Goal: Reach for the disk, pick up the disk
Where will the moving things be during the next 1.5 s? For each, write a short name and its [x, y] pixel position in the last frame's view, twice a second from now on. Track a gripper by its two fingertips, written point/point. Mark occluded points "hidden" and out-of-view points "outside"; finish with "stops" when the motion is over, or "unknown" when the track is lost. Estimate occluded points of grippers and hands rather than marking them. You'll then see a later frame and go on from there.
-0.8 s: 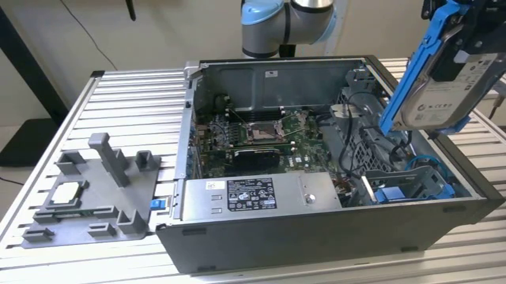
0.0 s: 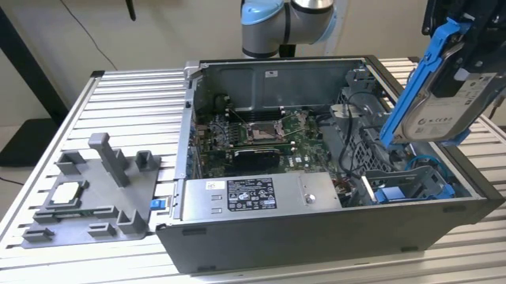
hard disk in blue caddy: [446, 91] [447, 101] [448, 107] [448, 110]
gripper: [432, 99]/[432, 99] [434, 108]/[434, 108] [434, 112]/[434, 112] [434, 113]/[434, 113]

